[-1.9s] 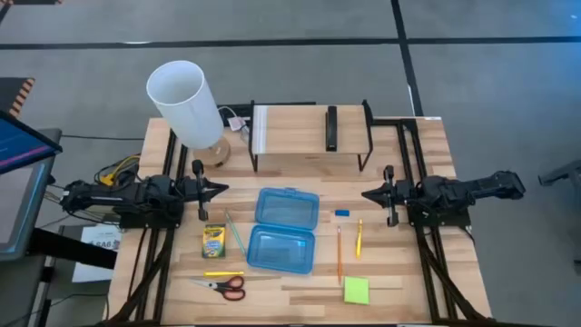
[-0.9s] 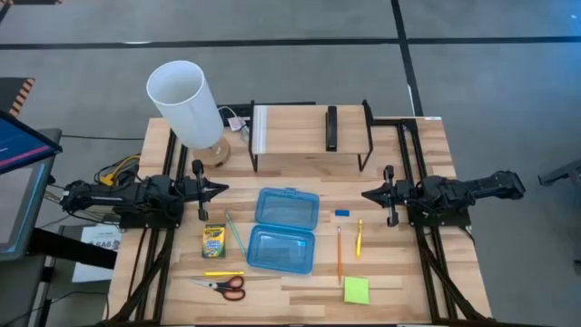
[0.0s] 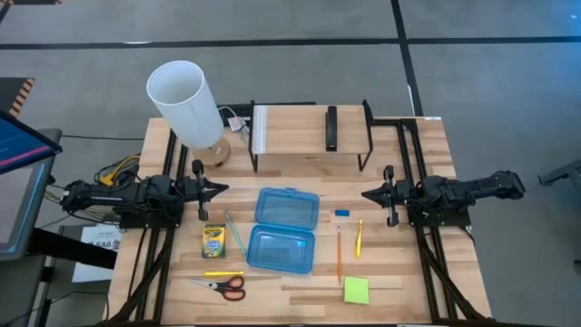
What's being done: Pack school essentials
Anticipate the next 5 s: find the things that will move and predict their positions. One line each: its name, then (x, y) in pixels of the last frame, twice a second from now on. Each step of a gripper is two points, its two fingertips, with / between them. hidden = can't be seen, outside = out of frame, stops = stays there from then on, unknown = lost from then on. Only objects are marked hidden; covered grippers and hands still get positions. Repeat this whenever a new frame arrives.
robot's right gripper: (361, 195)/(361, 194) (361, 195)/(361, 194) (361, 195)/(361, 194) (361, 195)/(361, 194) (362, 190)/(362, 188) (364, 186)/(364, 185) (356, 197)/(356, 196) (363, 213)/(363, 213) (361, 243)/(365, 236) (353, 248)/(359, 241) (354, 250)/(360, 243)

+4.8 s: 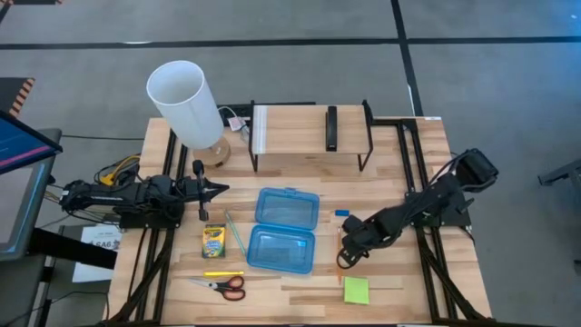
yellow pen: hidden (355, 233) (354, 227) (318, 233) (285, 249) stops
orange pencil: (340, 254) (318, 272) (310, 279) stops
robot's left gripper: (229, 187)/(229, 187) (229, 187)/(229, 187) (229, 187)/(229, 187) (229, 187)/(229, 187) (229, 187)/(229, 187) (229, 187)/(229, 187) (229, 186)/(229, 186) (229, 188)/(229, 188) (229, 189)/(229, 189) (230, 197)/(230, 197) (232, 210)/(231, 215)
robot's right gripper: (351, 252)/(358, 244) (361, 244)/(363, 241) (366, 236)/(367, 235) (323, 241)/(323, 239) (296, 256)/(296, 254) (296, 253)/(296, 244) (290, 245)/(290, 233) (275, 253)/(274, 241) (295, 244)/(296, 233) (303, 234)/(303, 223) (302, 233)/(303, 223)

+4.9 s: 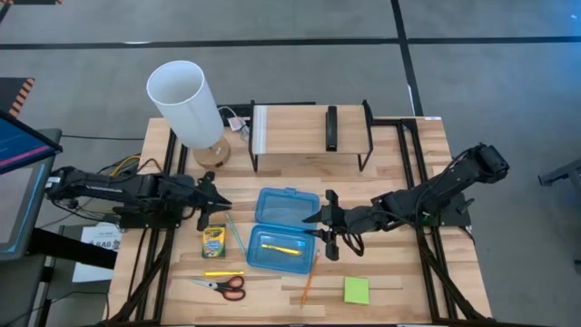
teal pencil: (236, 234) (236, 234) hidden hidden hidden hidden hidden hidden (284, 240) stops
robot's left gripper: (231, 206)/(231, 209) (238, 227)/(235, 234) (240, 240)/(236, 246) (237, 242)/(235, 244) (235, 239)/(235, 239) (234, 234)/(234, 234) (278, 253)/(278, 253) (291, 249)/(290, 252) (295, 250)/(292, 257) (282, 247)/(280, 255) (262, 245)/(260, 253)
robot's right gripper: (302, 232)/(303, 222) (303, 233)/(303, 223) (303, 233)/(303, 223) (303, 233)/(303, 223) (304, 236)/(304, 226) (304, 235)/(304, 226) (310, 235)/(310, 225) (315, 236)/(315, 226) (315, 236)/(316, 226) (315, 236)/(316, 227) (315, 265)/(314, 256)

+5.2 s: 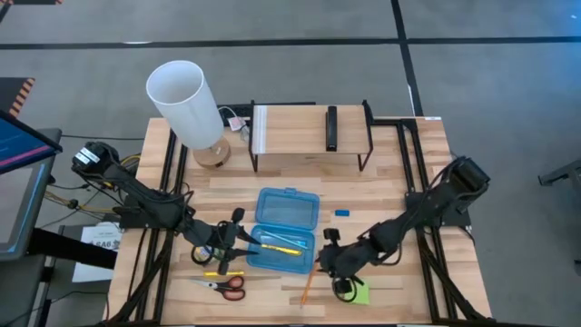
orange pencil: (310, 279) (310, 279) (310, 279) (310, 277) hidden hidden hidden (322, 279) stops
robot's right gripper: (317, 272)/(315, 262) (322, 261)/(319, 248) (320, 267)/(316, 253) (322, 268)/(319, 257) (328, 266)/(327, 261) (333, 265)/(333, 265) (336, 272)/(336, 272) (337, 278)/(336, 275) (332, 288)/(328, 276) (334, 277)/(333, 273) (334, 276)/(334, 275)

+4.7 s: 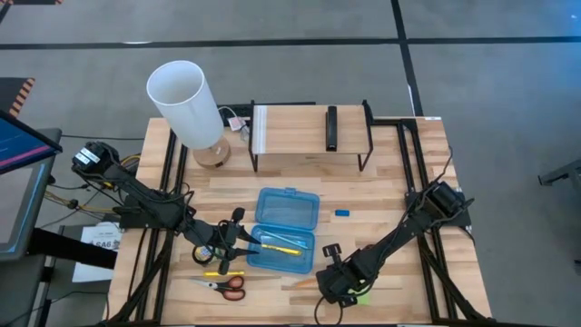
robot's right gripper: (333, 275)/(333, 274) (335, 275)/(335, 275) (333, 275)/(333, 275) (347, 273)/(346, 267) (350, 271)/(349, 263) (350, 273)/(348, 265) (349, 275)/(347, 267) (348, 275)/(346, 267) (347, 269)/(347, 268) stops

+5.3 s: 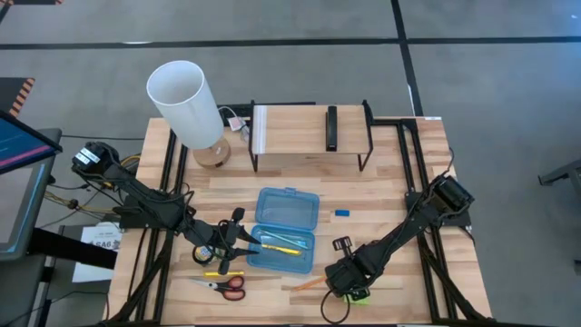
robot's left gripper: (261, 245)/(259, 252) (261, 245)/(259, 252) (261, 245)/(259, 252) (261, 245)/(259, 252) (261, 245)/(259, 252) (261, 245)/(259, 253) (265, 251)/(263, 259) (270, 257)/(267, 265) stops
robot's right gripper: (344, 270)/(344, 270) (342, 271)/(342, 269) (345, 276)/(342, 264) (346, 268)/(345, 268) (346, 271)/(346, 271) (339, 273)/(339, 273) (328, 276)/(328, 276) (301, 294)/(296, 284) (302, 296)/(297, 287) (305, 284)/(304, 281) (305, 281)/(305, 281)

